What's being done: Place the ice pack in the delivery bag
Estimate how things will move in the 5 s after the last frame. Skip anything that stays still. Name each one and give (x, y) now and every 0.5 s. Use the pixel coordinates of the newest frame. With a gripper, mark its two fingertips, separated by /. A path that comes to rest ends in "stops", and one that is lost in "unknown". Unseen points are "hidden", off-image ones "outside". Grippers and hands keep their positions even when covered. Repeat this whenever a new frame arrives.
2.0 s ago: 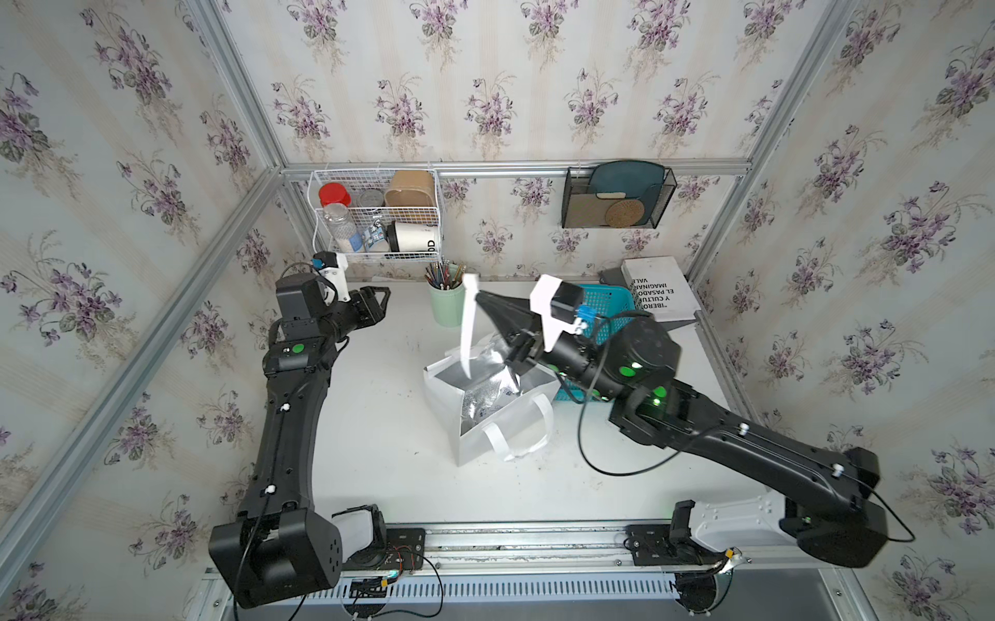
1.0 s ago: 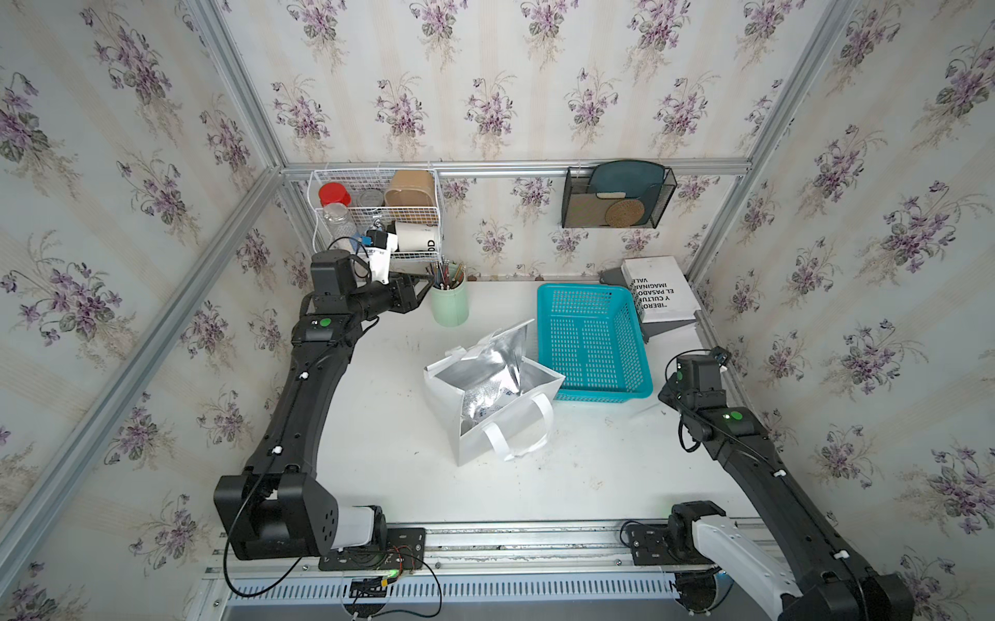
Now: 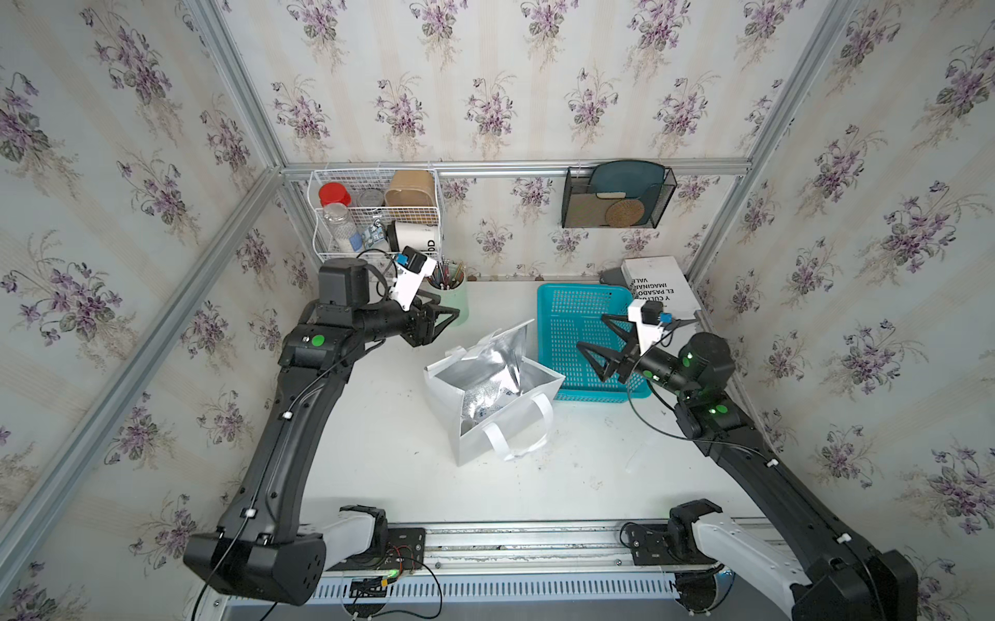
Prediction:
white insulated delivery bag: (491, 394) (491, 394) (480, 387) (477, 385) (474, 387) (472, 393) stops
robot's left gripper: (440, 298)/(458, 312) (457, 313)/(473, 342) (454, 297)/(473, 321) (449, 280)/(471, 294) (457, 333)/(468, 338) (462, 343)/(475, 346) (468, 331)/(480, 333) (478, 331)/(488, 335) (489, 335)/(498, 339) (499, 333)/(506, 337) (496, 339)/(503, 344)
robot's right gripper: (579, 342)/(602, 317) (545, 402)/(547, 364) (532, 369)/(533, 364) (522, 353)/(522, 352) (513, 348)/(513, 347) (504, 350)/(504, 349) (505, 353)/(506, 351) (506, 357)/(512, 335) (515, 359)/(524, 325) (508, 347)/(512, 311) (501, 351)/(500, 331)

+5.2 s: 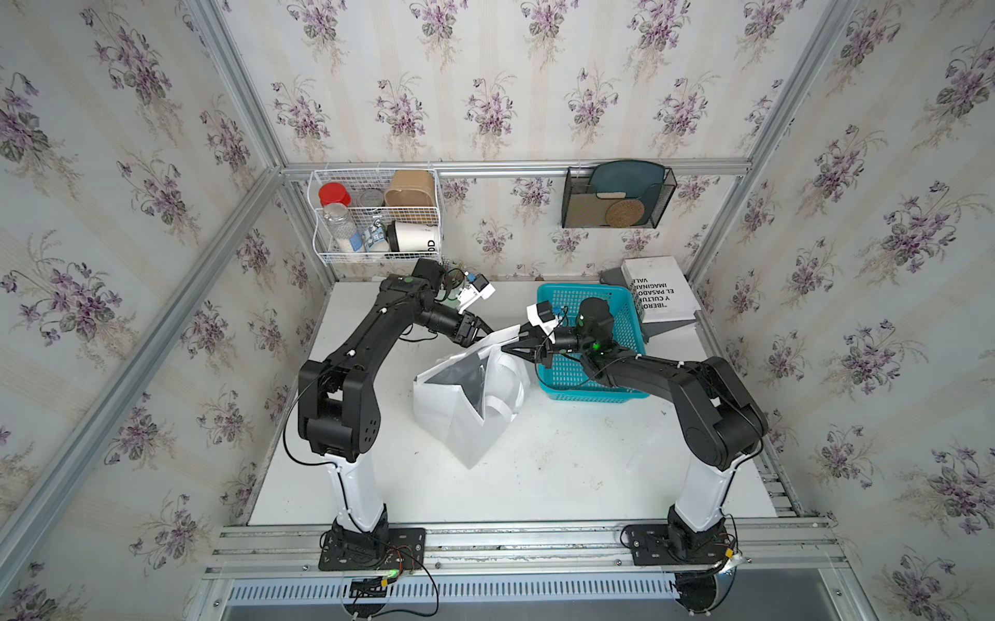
white insulated delivery bag: (473, 394) (478, 385) (484, 378) (485, 376) (485, 373) (488, 371) (487, 368) stops
robot's left gripper: (494, 338)/(501, 343) (485, 331)/(494, 337) (464, 274)/(483, 288) (486, 318)/(494, 329) (451, 370)/(473, 395) (442, 364)/(460, 380) (439, 345)/(443, 348) (432, 328)/(449, 341) (436, 332)/(450, 351) (440, 331)/(450, 352) (446, 321)/(454, 343)
robot's right gripper: (501, 348)/(501, 338) (506, 347)/(506, 345) (511, 348)/(512, 347) (511, 347)/(512, 346) (516, 344)/(516, 343) stops

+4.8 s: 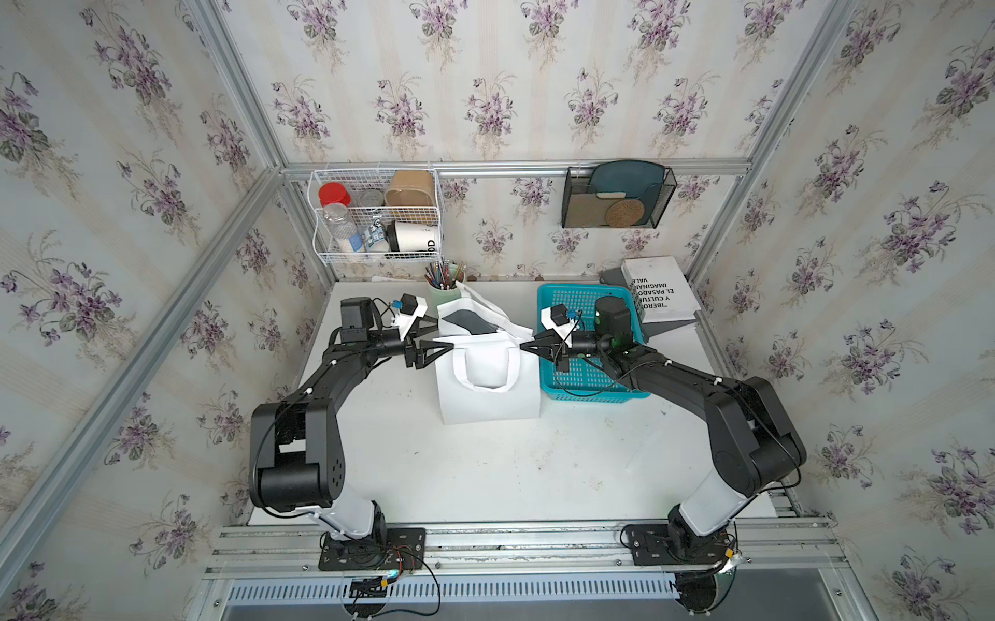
robot's left gripper: (446, 325)/(453, 346) (455, 327)/(460, 348) (457, 356)/(459, 361) stops
robot's right gripper: (521, 347)/(521, 345) (521, 347)/(521, 345) (521, 355)/(522, 344) (524, 349)/(524, 347) (522, 347)/(522, 346) (517, 344)/(520, 332) (524, 346)/(525, 345) (534, 347)/(536, 339) (564, 316)/(576, 295) (495, 321)/(495, 320) (510, 326)/(516, 305)

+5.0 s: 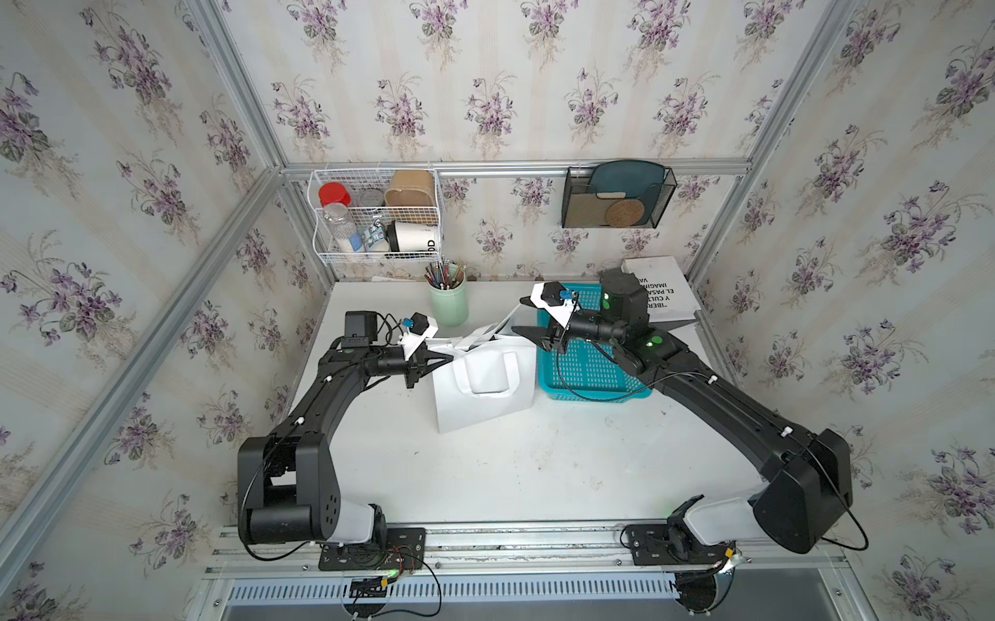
robot's left gripper: (452, 357)/(452, 358) (452, 357)/(452, 358) (452, 358)/(452, 359) (450, 356)/(450, 357) (449, 355)/(450, 356) (449, 350)/(449, 351) (429, 340)/(434, 348) (438, 301)/(441, 305) (437, 295)/(445, 302) (452, 311)/(461, 322) (462, 316)/(470, 327)
robot's right gripper: (512, 329)/(520, 302) (530, 354)/(539, 320) (509, 342)/(511, 311) (516, 341)/(516, 340) stops

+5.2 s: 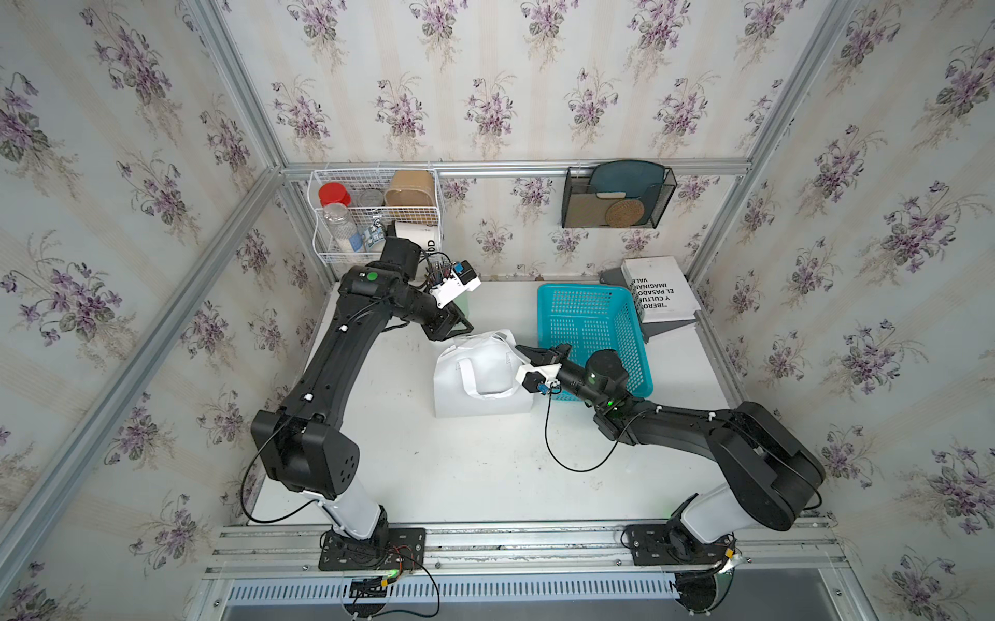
robot's left gripper: (464, 317)/(472, 329) (475, 322)/(482, 335) (473, 333)/(482, 352) (474, 334)/(482, 350) (477, 338)/(485, 351) (481, 346)/(483, 349) (479, 348)/(480, 349) (481, 350)/(481, 351) (481, 352)/(481, 353) (490, 353)/(490, 354) (450, 327)/(461, 348)
robot's right gripper: (517, 348)/(518, 347) (516, 349)/(517, 348) (515, 349)/(516, 348) (516, 349)/(516, 348) (515, 352)/(515, 350) (515, 352)/(517, 347) (543, 350)/(563, 315) (497, 358)/(506, 334) (497, 351)/(502, 340) (515, 348)/(515, 347) (517, 350)/(518, 349)

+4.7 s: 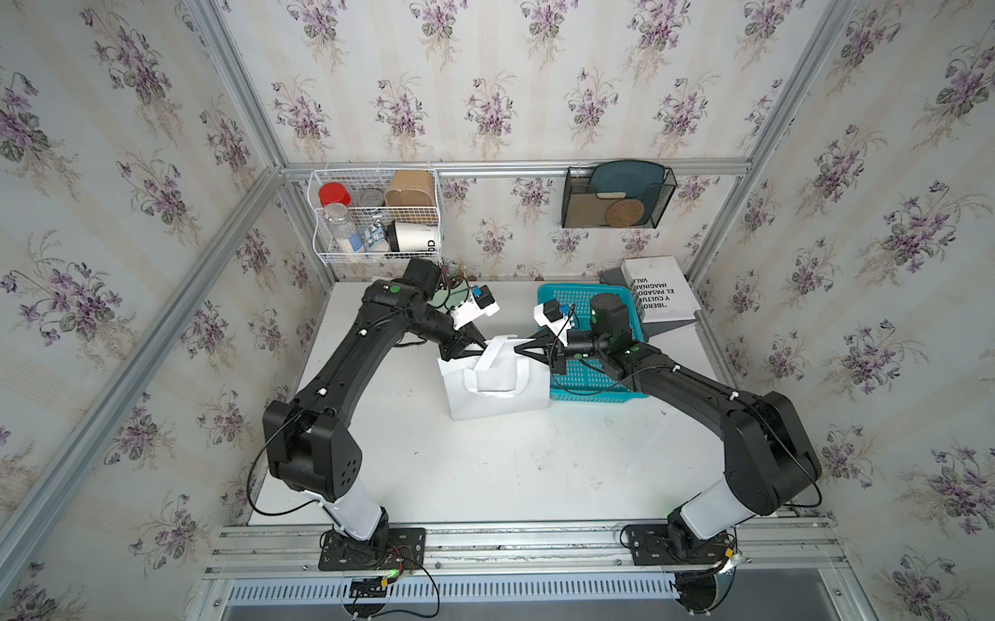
robot's left gripper: (486, 345)/(488, 351) (456, 345)/(466, 368) (468, 343)/(473, 355) (462, 348)/(466, 361) (460, 353)/(462, 359) (392, 333)/(423, 344) (366, 375)/(397, 374) (376, 359)/(407, 361) (375, 359)/(409, 358) (373, 360)/(407, 358) (371, 342)/(408, 348)
robot's right gripper: (515, 349)/(516, 347) (517, 349)/(517, 348) (515, 349)/(516, 348) (515, 349)/(515, 347) (514, 351)/(516, 345) (636, 313)/(676, 313) (651, 354)/(688, 367) (639, 353)/(677, 359) (644, 352)/(682, 361) (647, 367)/(686, 375) (655, 336)/(696, 343)

